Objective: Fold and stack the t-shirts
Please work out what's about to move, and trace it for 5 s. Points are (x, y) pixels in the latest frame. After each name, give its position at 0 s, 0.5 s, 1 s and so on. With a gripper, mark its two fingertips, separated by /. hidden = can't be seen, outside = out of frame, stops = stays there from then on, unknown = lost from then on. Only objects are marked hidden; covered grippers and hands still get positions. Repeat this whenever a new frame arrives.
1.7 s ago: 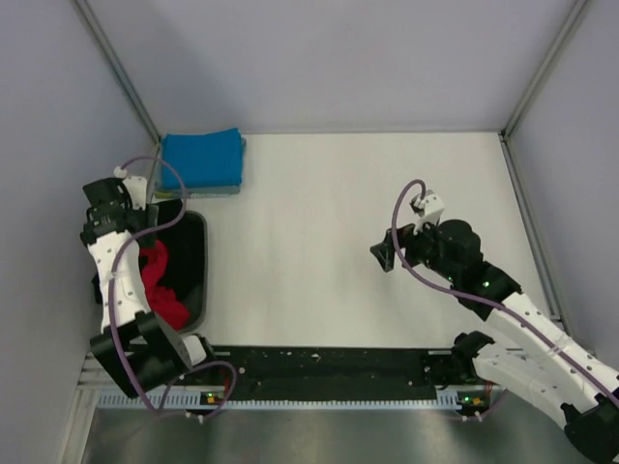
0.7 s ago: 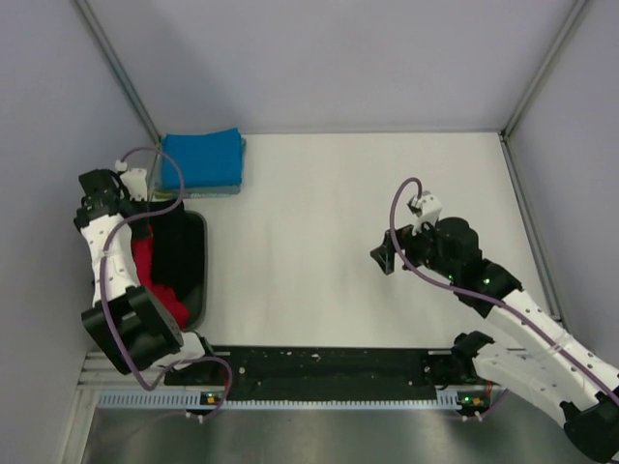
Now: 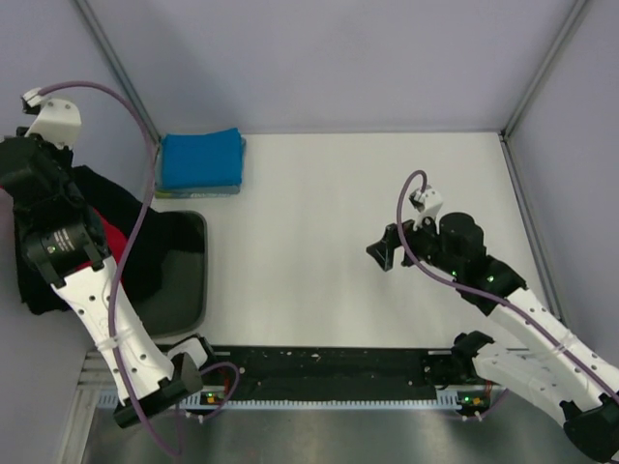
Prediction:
red t-shirt: (97, 246) (148, 246) (167, 248) (180, 246) (188, 252) (208, 253) (224, 250) (224, 249) (230, 249) (237, 245) (239, 247)
black t-shirt: (97, 242) (158, 252) (179, 255) (181, 257) (181, 258) (186, 258) (191, 255) (190, 254) (192, 252) (206, 253) (205, 253)
dark green bin: (157, 275) (157, 275) (157, 275) (157, 275) (157, 275) (157, 275) (157, 275) (158, 275) (159, 275) (170, 272) (174, 272)
robot's left gripper: (21, 157)/(21, 157) (106, 190)/(106, 190) (129, 201)/(129, 201) (163, 199)/(163, 199) (170, 204)/(170, 204) (148, 217)/(182, 235) (188, 256)/(204, 268) (220, 253)/(233, 270) (207, 247)/(207, 247) (160, 225)/(160, 225) (245, 249)/(256, 268)
robot's right gripper: (368, 247)/(397, 234) (271, 235)/(289, 211) (168, 227)/(181, 210) (184, 215)/(196, 193) (183, 219)/(186, 212) (232, 208)/(232, 208) (239, 201)/(239, 201) (240, 199)/(240, 199) (249, 199)/(249, 199) (263, 195)/(264, 195) (260, 200)/(261, 200)

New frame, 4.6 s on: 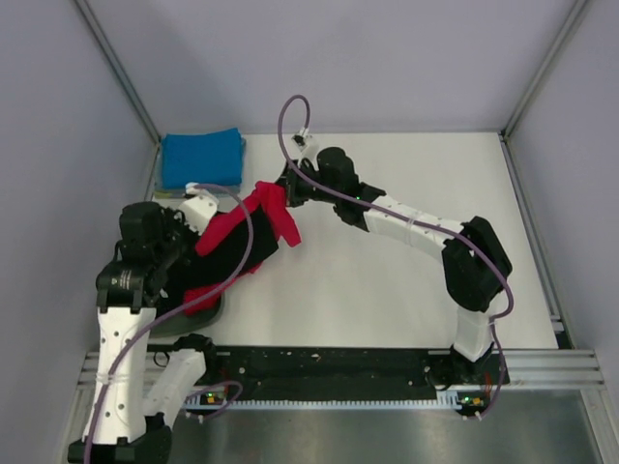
red t-shirt: (239, 244) (239, 248) (246, 252) (244, 253) (242, 254) (240, 255) (242, 257) (233, 260) (232, 260) (234, 259) (237, 260)
black t-shirt: (211, 254) (203, 252) (199, 251) (199, 251) (198, 251) (198, 251) (198, 251) (200, 249) (197, 250) stops
robot's left gripper: (191, 232)/(193, 234) (255, 249)/(265, 270) (249, 248)/(257, 265) (266, 251)/(273, 268) (276, 249)/(281, 263) (269, 247)/(269, 247) (252, 229)/(252, 229) (218, 230)/(218, 230) (215, 243)/(228, 260) (225, 265)/(234, 283) (231, 267)/(231, 267)
robot's right gripper: (262, 195)/(263, 195) (261, 202)/(262, 202) (291, 212)/(311, 216) (308, 229)/(328, 229) (293, 228)/(308, 232) (297, 227)/(298, 227) (306, 225)/(306, 225) (275, 233)/(275, 233) (265, 233)/(265, 233) (270, 235)/(270, 235) (275, 236)/(275, 236)

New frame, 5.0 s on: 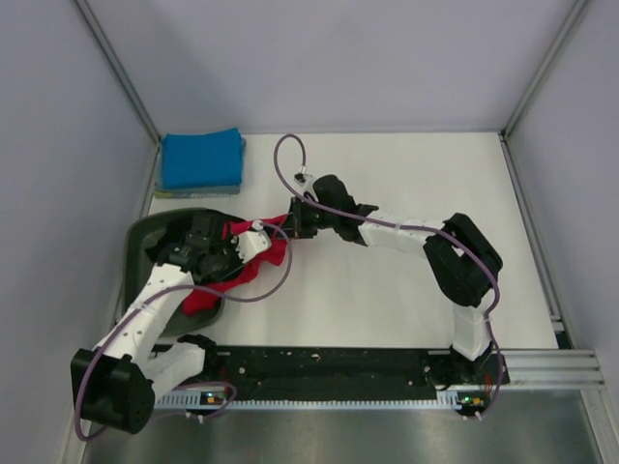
red t-shirt: (237, 260) (241, 261) (242, 262) (240, 252) (304, 180) (446, 178) (345, 195) (333, 208) (361, 216) (366, 217) (364, 221)
black t-shirt: (193, 251) (198, 251) (198, 251) (187, 249) (180, 249) (178, 251) (185, 256) stops
robot's left gripper: (230, 267)/(230, 267) (237, 255)/(243, 264) (246, 260)/(246, 260) (196, 209)/(196, 209) (96, 212)/(96, 212) (106, 239)/(106, 239) (78, 237)/(113, 251) (138, 209)/(176, 225) (198, 212)/(228, 234) (188, 216)/(221, 232) (176, 224)/(211, 237)
robot's right gripper: (276, 235)/(276, 235) (282, 233)/(283, 233) (282, 233)/(283, 233) (290, 232)/(290, 232) (282, 87)/(283, 87) (489, 24)/(490, 24) (348, 135)/(349, 135) (376, 158)/(376, 158) (401, 141)/(434, 142) (311, 258)/(322, 237) (324, 253)/(326, 249)

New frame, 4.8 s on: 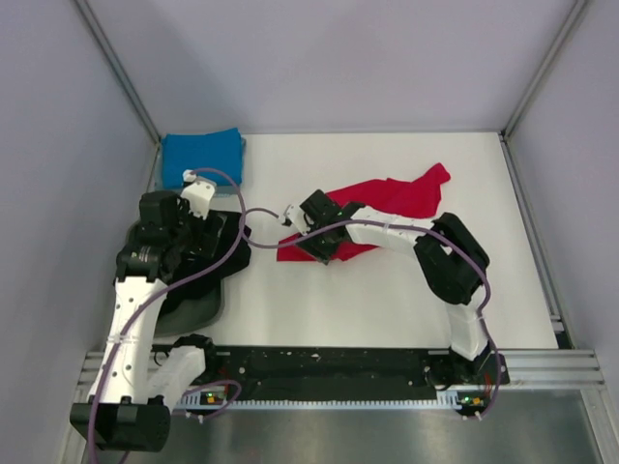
red t-shirt: (366, 217) (361, 229) (356, 241) (370, 240) (380, 223) (400, 198) (386, 216) (406, 153) (415, 185) (381, 228) (369, 230)
robot's left gripper: (178, 223)/(212, 237) (190, 223)/(222, 239) (271, 235)/(284, 265) (302, 268)/(306, 292) (292, 256)/(292, 256) (232, 183)/(232, 183) (246, 193)/(246, 193) (262, 130)/(262, 130) (252, 161)/(252, 161) (282, 191)/(282, 191) (277, 176)/(293, 199)
robot's right gripper: (319, 259)/(326, 244) (328, 232)/(328, 232) (408, 215)/(409, 214) (430, 222)/(430, 222) (451, 194)/(451, 194) (491, 159)/(492, 159) (480, 153)/(481, 153) (490, 62)/(491, 62) (509, 121)/(510, 120) (455, 131)/(456, 131) (452, 152)/(476, 159)

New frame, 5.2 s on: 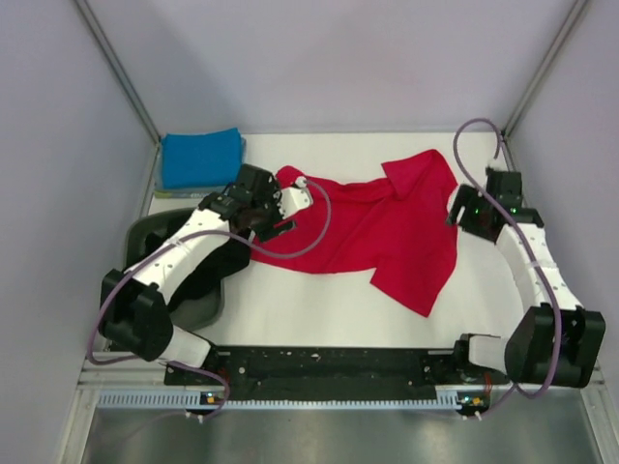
red t-shirt: (369, 226) (369, 226) (369, 226) (369, 226) (370, 219) (372, 227) (376, 265) (378, 210) (382, 151) (378, 171) (359, 227)
black t-shirt: (188, 257) (172, 259) (156, 260) stops
dark green bin: (174, 272) (163, 272) (143, 274) stops
robot's left gripper: (266, 209)/(275, 232) (235, 263)/(238, 268) (212, 262)/(221, 275) (248, 244)/(253, 268) (260, 253)/(260, 254) (246, 209)/(246, 209) (185, 199)/(185, 199) (225, 147)/(225, 147) (222, 81)/(222, 81) (238, 197)/(238, 197) (235, 262)/(235, 262)
robot's right gripper: (447, 222)/(472, 231) (430, 277)/(453, 287) (423, 277)/(445, 287) (428, 275)/(429, 275) (440, 248)/(440, 248) (467, 205)/(467, 205) (544, 192)/(544, 192) (477, 114)/(478, 114) (528, 37)/(529, 37) (458, 215)/(458, 215) (442, 268)/(443, 268)

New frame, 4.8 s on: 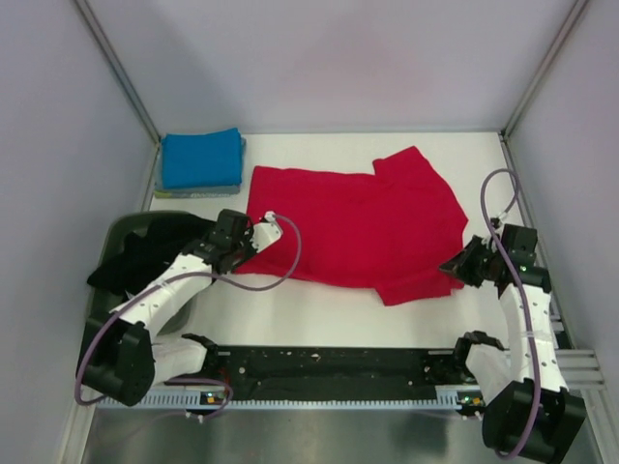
red t-shirt: (360, 226) (358, 228) (358, 226) (358, 224) (358, 224) (358, 224) (361, 228) (365, 248) (369, 266) stops
robot's left gripper: (236, 253)/(236, 253) (238, 263)/(238, 263) (243, 241)/(243, 241) (242, 235)/(242, 235) (240, 211)/(250, 222) (244, 251)/(250, 268) (251, 262)/(251, 262) (263, 303)/(263, 303) (254, 311)/(254, 319) (264, 252)/(271, 283) (256, 209)/(272, 223)
robot's right gripper: (441, 267)/(441, 267) (442, 256)/(442, 256) (440, 241)/(440, 241) (440, 238)/(440, 238) (464, 228)/(481, 238) (458, 270)/(475, 282) (469, 277)/(470, 277) (488, 284)/(488, 285) (493, 306)/(499, 313) (508, 236)/(534, 262) (443, 181)/(469, 187)

